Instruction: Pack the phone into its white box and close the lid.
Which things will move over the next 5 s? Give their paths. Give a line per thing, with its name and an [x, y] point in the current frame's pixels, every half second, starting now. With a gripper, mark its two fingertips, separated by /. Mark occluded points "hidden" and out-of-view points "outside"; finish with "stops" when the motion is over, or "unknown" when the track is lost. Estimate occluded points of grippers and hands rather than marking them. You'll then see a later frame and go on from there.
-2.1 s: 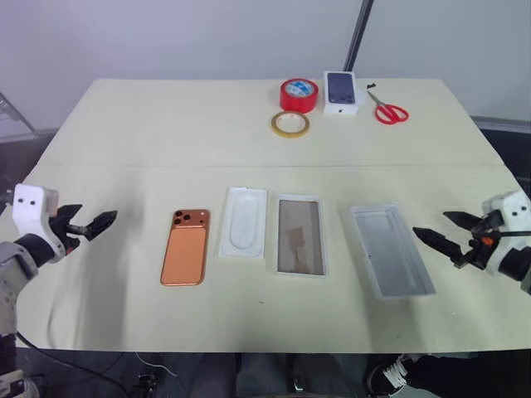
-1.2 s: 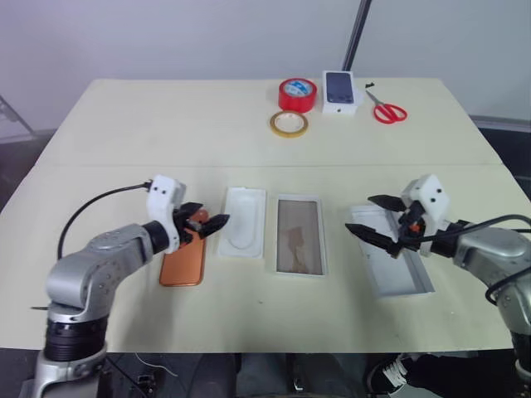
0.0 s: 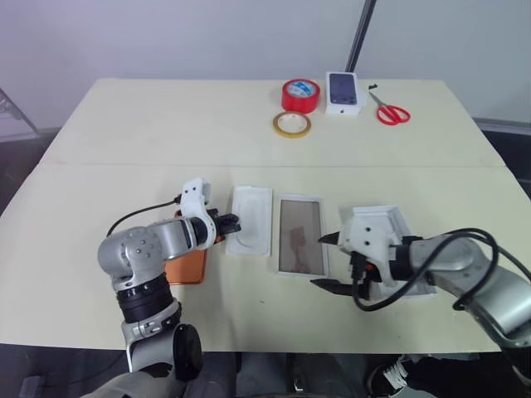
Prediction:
white insert tray: [250, 221] [235, 201] [240, 192] [269, 206] [278, 216] stops
white box base: [300, 235] [300, 232] [280, 216] stops
left gripper: [241, 226]/[239, 221] [222, 207]/[221, 202] [227, 199]/[226, 192] [259, 208]/[255, 204] [266, 201]/[251, 207] [228, 207]/[207, 200] [221, 239]/[204, 220] [224, 242]/[208, 223] [224, 239]/[207, 222] [223, 238]/[206, 221] [206, 232]/[184, 223]
right gripper: [310, 281]/[318, 240] [298, 274]/[310, 243] [283, 253]/[295, 225] [300, 238]/[308, 201] [303, 226]/[311, 196] [286, 194]/[288, 192] [273, 198]/[276, 196] [272, 202]/[274, 200] [271, 218]/[273, 215] [273, 229]/[274, 226] [257, 222]/[259, 219]

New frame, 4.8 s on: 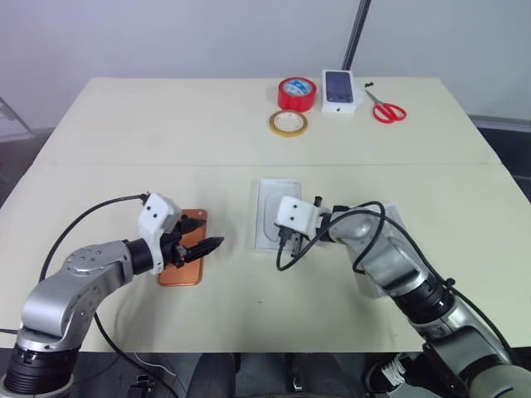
orange phone: [185, 247] [185, 247] [199, 250] [209, 250] [214, 250] [222, 247] [216, 247] [211, 246] [208, 247] [210, 241] [251, 212]
left gripper: [224, 238]/[207, 221] [179, 224]/[151, 225] [202, 240]/[176, 241] [217, 248]/[194, 251] [220, 249]/[201, 254] [225, 240]/[208, 249] [228, 241]/[212, 250] [232, 242]/[216, 250] [216, 231]/[204, 242] [209, 236]/[204, 242] [249, 208]/[246, 213]
right gripper: [275, 224]/[276, 221] [231, 218]/[233, 216] [229, 235]/[230, 232] [230, 245]/[231, 241] [233, 244]/[234, 240] [238, 240]/[239, 236] [235, 245]/[236, 241] [231, 250]/[232, 246] [230, 250]/[231, 246] [233, 243]/[233, 239] [296, 222]/[298, 219]

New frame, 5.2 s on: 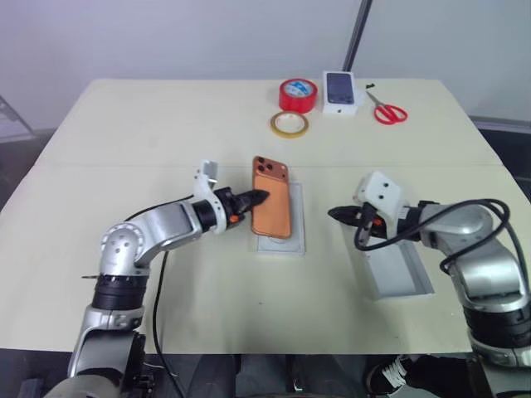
white insert tray: [280, 216] [280, 216] [280, 216] [283, 217] [289, 217] [310, 223] [328, 230] [335, 233] stops
white box base: [280, 216] [280, 216] [280, 216] [284, 217] [289, 218] [310, 224] [327, 231] [334, 234] stops
orange phone: [271, 197] [281, 212] [283, 215] [284, 216] [288, 216] [310, 223] [327, 230] [334, 232] stops
white box lid with orange phone print: [392, 251] [392, 251] [392, 251] [392, 251] [392, 251] [398, 253] [405, 255] [413, 255] [398, 222] [332, 194] [291, 217]
left gripper: [270, 193]/[266, 198] [281, 207]/[278, 211] [280, 199]/[265, 205] [271, 202]/[258, 208] [265, 216]/[263, 220] [276, 214]/[274, 217] [281, 210]/[278, 213] [281, 236]/[278, 239] [268, 238]/[266, 241] [249, 211]/[246, 214] [259, 205]/[256, 208]
right gripper: [328, 213]/[330, 211] [344, 221]/[346, 218] [336, 220]/[338, 218] [323, 219]/[325, 217] [309, 218]/[310, 216] [335, 228]/[342, 217] [360, 239]/[373, 217] [377, 253]/[389, 241] [370, 227]/[371, 223] [312, 190]/[317, 194] [287, 204]/[293, 206]

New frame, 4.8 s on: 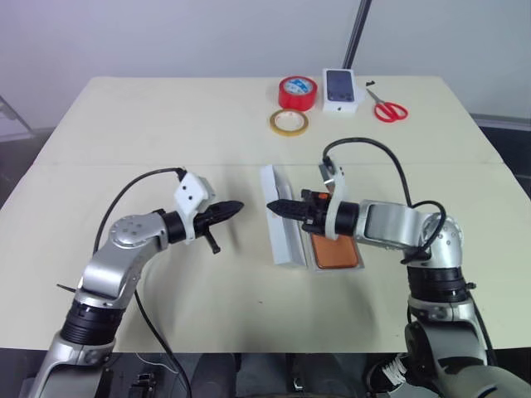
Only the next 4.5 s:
white box lid with orange phone print: [284, 216] [301, 218] [319, 221] [319, 221] [332, 223] [335, 225] [335, 226] [335, 227] [336, 229] [331, 230]
left gripper: [244, 204]/[241, 206] [281, 207]/[278, 210] [318, 211]/[315, 213] [291, 217]/[289, 220] [305, 231]/[302, 233] [308, 233]/[306, 235] [307, 233]/[305, 235] [307, 233]/[304, 234] [304, 209]/[302, 211] [286, 198]/[284, 200]
right gripper: [266, 205]/[273, 208] [318, 202]/[324, 203] [369, 200]/[375, 197] [350, 209]/[355, 197] [354, 215]/[357, 206] [357, 220]/[360, 213] [358, 226]/[361, 219] [359, 231]/[362, 224] [361, 225]/[364, 221] [352, 218]/[356, 215]

